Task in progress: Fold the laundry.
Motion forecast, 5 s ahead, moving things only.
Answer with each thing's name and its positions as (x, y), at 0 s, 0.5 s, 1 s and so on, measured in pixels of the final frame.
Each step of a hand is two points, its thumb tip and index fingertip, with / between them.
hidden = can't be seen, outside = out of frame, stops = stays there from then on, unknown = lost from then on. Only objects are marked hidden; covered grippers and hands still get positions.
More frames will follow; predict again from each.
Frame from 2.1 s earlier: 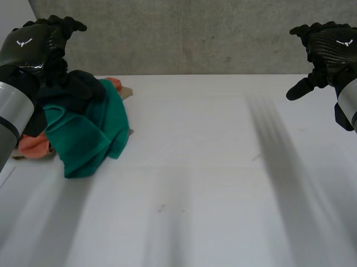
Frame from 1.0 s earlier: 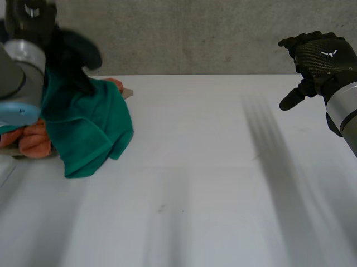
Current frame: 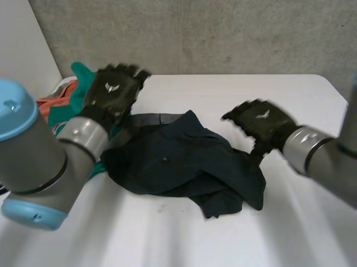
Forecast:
dark navy shorts: (184, 161) (184, 161) (195, 139) (231, 103) (231, 150) (231, 154) (234, 136) (234, 120) (220, 154) (220, 151) (209, 131)
left robot hand: (133, 133)/(150, 75) (124, 161)/(133, 146) (131, 83)/(139, 70) (149, 75)/(160, 49) (161, 154)/(178, 100) (160, 206)/(184, 160) (158, 137)/(176, 104) (153, 74)/(168, 51) (165, 141)/(182, 96) (153, 188)/(168, 150) (128, 95)/(134, 82)
right robot hand: (252, 164)/(223, 117) (218, 179)/(204, 157) (226, 114)/(216, 95) (268, 46)/(256, 20) (274, 120)/(254, 75) (293, 163)/(271, 126) (299, 109)/(279, 87) (302, 63)/(287, 42) (275, 118)/(261, 72) (283, 175)/(259, 127) (283, 175)/(263, 122)

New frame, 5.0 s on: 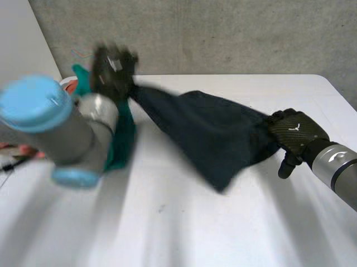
dark navy shorts: (209, 131) (201, 128) (212, 142) (211, 142) (204, 97) (220, 139) (198, 25) (202, 129) (209, 182) (209, 163) (209, 147)
left robot hand: (128, 95)/(134, 82) (245, 133)/(273, 87) (168, 170)/(180, 120) (163, 182)/(172, 153) (152, 73)/(162, 58) (161, 89)/(168, 75) outside (153, 172)/(167, 155) (159, 225)/(177, 203) (161, 158)/(179, 122) (161, 109)/(180, 64)
right robot hand: (283, 175)/(263, 122) (291, 171)/(267, 121) (295, 162)/(266, 121) (276, 164)/(258, 136) (293, 96)/(277, 78) (311, 101)/(298, 83) outside (271, 151)/(258, 135) (290, 217)/(273, 197) (285, 159)/(272, 125) (279, 126)/(268, 83)

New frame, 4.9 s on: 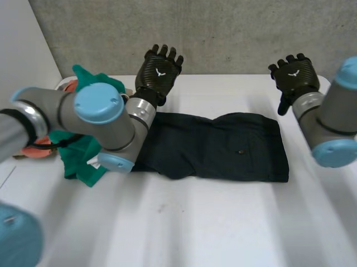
dark navy shorts: (209, 147) (209, 147) (245, 156) (233, 159) (220, 163) (211, 165) (208, 164) (215, 153) (318, 108) (328, 112) (329, 114)
left robot hand: (162, 103)/(181, 58) (156, 132)/(178, 91) (153, 132)/(174, 78) (165, 150)/(180, 104) (176, 168)/(186, 129) (192, 175)/(208, 136) (214, 165)/(254, 113) (220, 159)/(271, 101) (223, 146)/(277, 81) (223, 145)/(276, 81) (124, 81)/(142, 18)
right robot hand: (281, 112)/(271, 67) (272, 182)/(257, 145) (326, 147)/(313, 128) (294, 159)/(283, 132) (262, 171)/(253, 136) (244, 179)/(234, 143) (247, 182)/(233, 153) (254, 161)/(245, 140) (347, 114)/(346, 97) outside (312, 108)/(283, 54)

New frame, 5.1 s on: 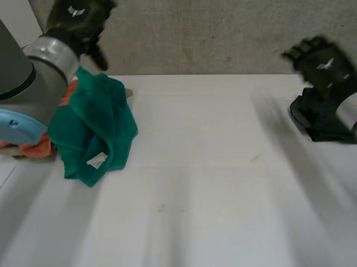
green towel: (92, 125) (123, 120) (227, 115) (232, 174) (232, 170) (226, 150) (212, 153) (195, 140) (195, 140) (197, 138) (200, 135)
left robot hand: (104, 68)/(115, 6) (122, 103)/(131, 85) (195, 109)/(207, 81) (185, 164)/(204, 114) (199, 188)/(222, 146) (181, 133)/(192, 111) (142, 123)/(149, 110) (127, 118)/(139, 69) (128, 173)/(143, 140) (130, 149)/(141, 124) (132, 126)/(139, 109)
right robot hand: (312, 108)/(283, 54) (284, 161)/(255, 115) (296, 149)/(273, 98) (292, 176)/(269, 129) (297, 169)/(270, 130) (298, 127)/(284, 108) (286, 103)/(273, 89) (267, 108)/(248, 63) (261, 195)/(231, 151) (253, 183)/(231, 147) (246, 171)/(231, 144)

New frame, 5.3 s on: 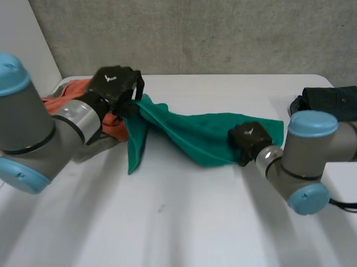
green towel: (201, 133) (187, 140) (187, 138) (173, 140) (163, 138) (175, 126) (186, 70) (195, 72) (198, 136) (198, 138) (199, 129)
left robot hand: (134, 111)/(138, 99) (138, 107)/(142, 95) (153, 100)/(156, 87) (151, 91)/(153, 79) (147, 81)/(150, 72) (111, 91)/(114, 79) outside outside (122, 167)/(132, 145) (110, 167)/(120, 144) (108, 141)/(115, 125)
right robot hand: (242, 164)/(231, 142) (247, 167)/(234, 132) (223, 191)/(212, 153) (194, 183)/(185, 146) (172, 176)/(168, 150) (255, 121)/(243, 103) outside outside (288, 150)/(276, 134) (294, 151)/(282, 136) (303, 138)/(290, 122)

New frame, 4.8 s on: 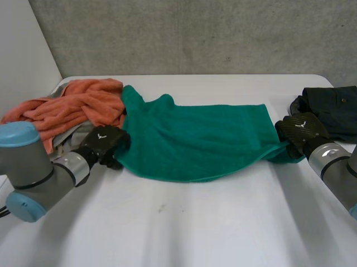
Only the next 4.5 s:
green towel: (198, 139) (201, 115) (206, 66) (206, 53) (204, 101) (207, 133) (213, 158) (222, 146) (223, 68) (215, 114)
left robot hand: (119, 166)/(127, 147) (91, 105)/(96, 91) outside outside (109, 127)/(116, 111) (107, 171)/(118, 151) (95, 200)/(108, 181) (98, 153)/(108, 137) (96, 67)/(102, 52) (111, 140)/(121, 121)
right robot hand: (292, 154)/(281, 139) (318, 114)/(305, 97) outside outside (306, 119)/(295, 103) (311, 160)/(298, 144) (331, 175)/(317, 161) (351, 121)/(339, 106) (349, 57)/(339, 38) (329, 135)/(314, 118)

